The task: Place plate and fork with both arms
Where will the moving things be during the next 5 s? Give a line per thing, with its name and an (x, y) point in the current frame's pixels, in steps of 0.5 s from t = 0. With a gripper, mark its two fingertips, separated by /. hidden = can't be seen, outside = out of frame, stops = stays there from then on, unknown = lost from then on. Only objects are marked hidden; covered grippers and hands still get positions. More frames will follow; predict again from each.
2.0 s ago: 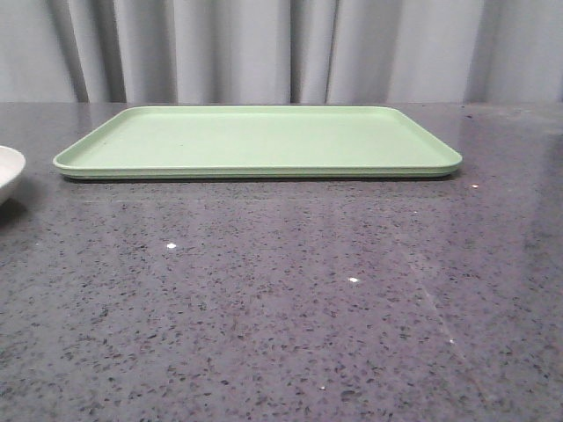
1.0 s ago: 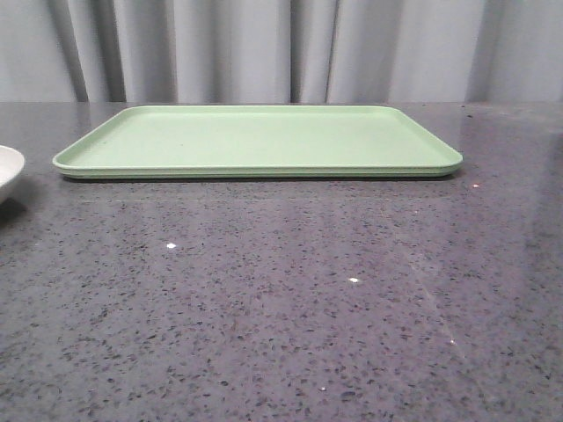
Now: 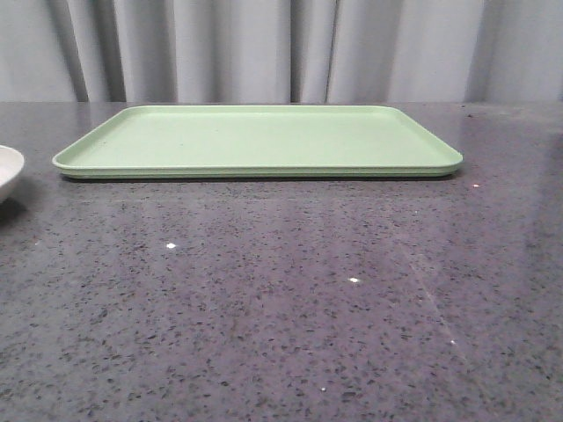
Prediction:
pale pink plate: (9, 173) (9, 173) (9, 173) (9, 173) (9, 173) (9, 173) (8, 173) (10, 174) (15, 172) (28, 137) (69, 62)
yellow fork: hidden hidden hidden hidden hidden hidden hidden hidden hidden (8, 120) (56, 56)

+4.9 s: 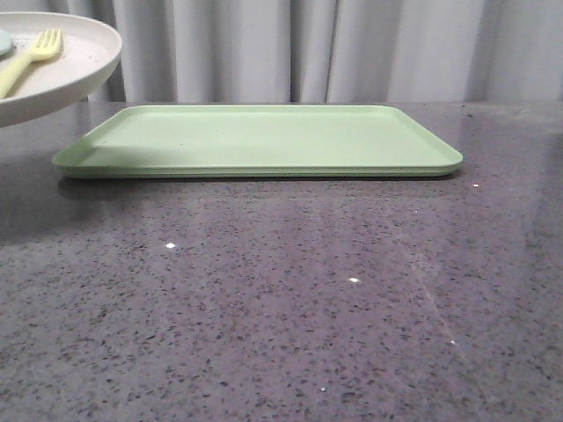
pale pink plate: (48, 67) (153, 42) (239, 54) (264, 82) (257, 105) (259, 132) stops
yellow fork: (27, 62) (170, 33) (265, 46) (286, 78) (279, 103) (279, 128) stops
light blue spoon: (4, 43) (134, 29) (228, 49) (252, 81) (246, 104) (246, 127) stops
robot's left gripper: outside (39, 45)/(41, 43) (174, 65)/(176, 63) (179, 104)/(181, 103) (176, 119)/(178, 118) (168, 123)/(186, 112) (132, 93)/(156, 84) outside outside outside outside
robot's right gripper: outside outside outside outside outside outside outside outside outside outside (298, 41)/(343, 50)

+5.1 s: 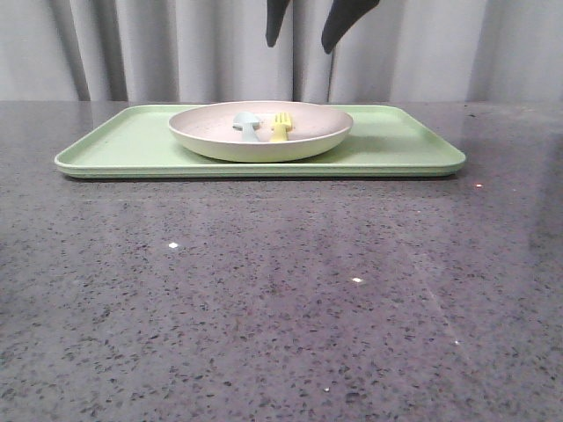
yellow fork: (281, 128) (281, 128) (282, 129) (293, 121) (310, 80) (341, 71) (381, 81) (386, 97) (398, 138) stops
robot's right gripper: (293, 58)/(338, 67) (283, 132)/(327, 138) (279, 154)/(322, 159) (295, 157)/(307, 159) (302, 129)/(310, 130) (395, 84)/(403, 85) (415, 88)/(423, 88) (395, 123)/(403, 124) (387, 123)/(409, 125) (389, 106)/(411, 108) (410, 17)/(431, 21)

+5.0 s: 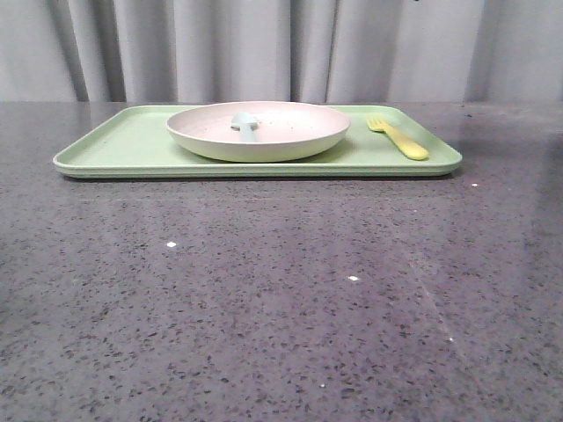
robot's right gripper: (410, 17)/(431, 21) outside outside outside outside outside stops

